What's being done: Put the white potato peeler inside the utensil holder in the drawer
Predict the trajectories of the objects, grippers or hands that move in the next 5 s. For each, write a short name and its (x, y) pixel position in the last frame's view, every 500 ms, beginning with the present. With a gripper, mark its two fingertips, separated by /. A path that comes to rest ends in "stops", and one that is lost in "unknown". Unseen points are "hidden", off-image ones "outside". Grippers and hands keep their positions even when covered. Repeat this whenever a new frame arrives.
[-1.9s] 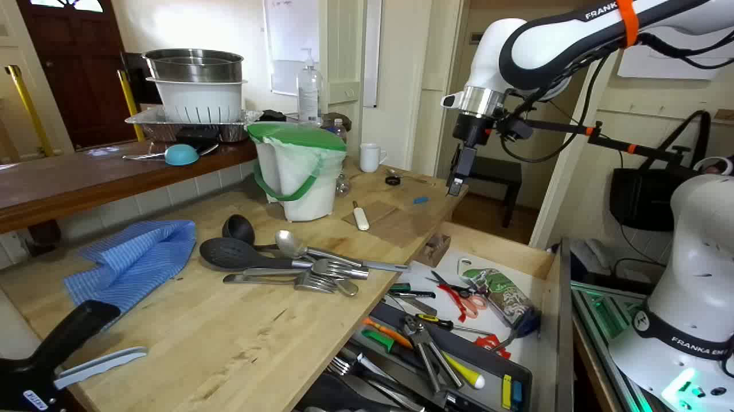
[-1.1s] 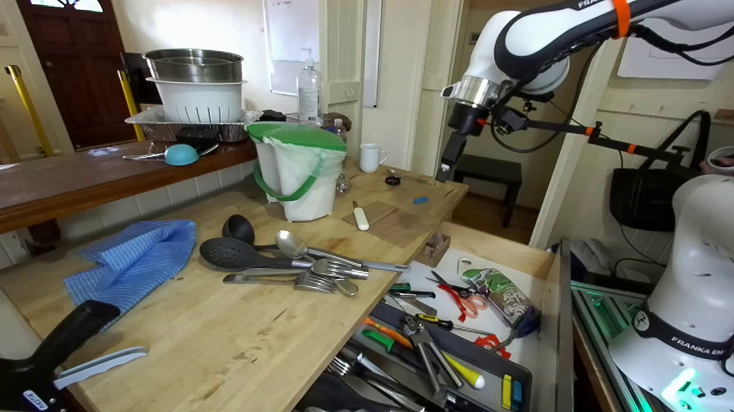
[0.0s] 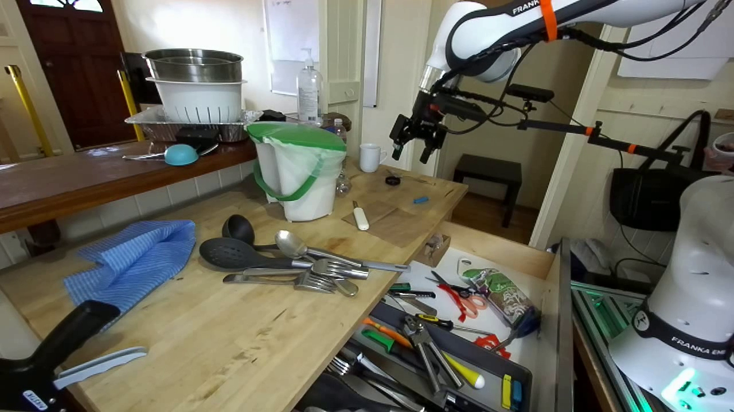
white potato peeler: (360, 216) (360, 216) (360, 216) (360, 216) (360, 216) (360, 216) (360, 216) (361, 214) (361, 211) (362, 208) (375, 217)
gripper: (423, 163)/(397, 160) (408, 184)/(379, 179) (395, 201)/(365, 199) (388, 205)/(359, 204) (380, 209)/(356, 208) (376, 209)/(354, 209) (373, 209)/(355, 209) (372, 210)/(355, 210) (368, 212)/(356, 213) (366, 208)/(355, 208) (374, 202)/(364, 203)

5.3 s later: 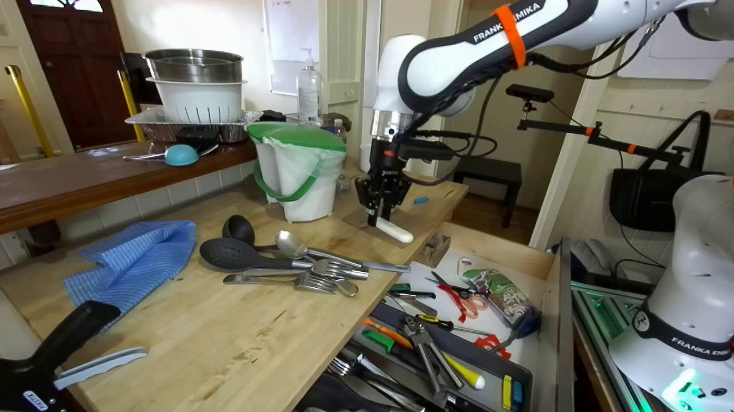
white potato peeler: (388, 227) (407, 251) (426, 275) (459, 321) (448, 339) (423, 337) (420, 359) (418, 383) (418, 391) (420, 386) (418, 378)
gripper: (385, 223)/(374, 225) (409, 257)/(399, 261) (415, 259)/(406, 263) (443, 309)/(437, 319) (435, 323)/(428, 332) (411, 322)/(403, 329) (393, 338)/(384, 346) (400, 373)/(391, 385) (406, 373)/(397, 385) (414, 374)/(405, 384) (409, 362)/(399, 367)

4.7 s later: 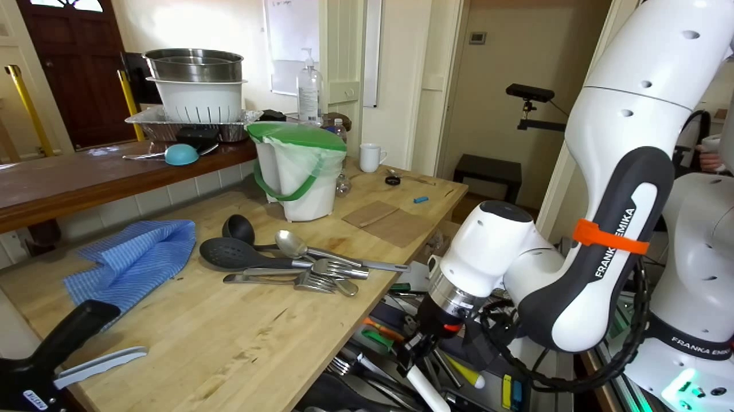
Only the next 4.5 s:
white potato peeler: (420, 383) (417, 372) (417, 349) (410, 338) (406, 327) (407, 328) (412, 342) (417, 347) (415, 348) (404, 363)
gripper: (411, 365)/(402, 372) (410, 355)/(400, 359) (412, 335)/(403, 337) (405, 324)/(396, 325) (404, 314)/(394, 315) (405, 316)/(394, 319) (405, 329)/(396, 336) (406, 334)/(399, 344) (413, 326)/(404, 343) (446, 334)/(430, 363)

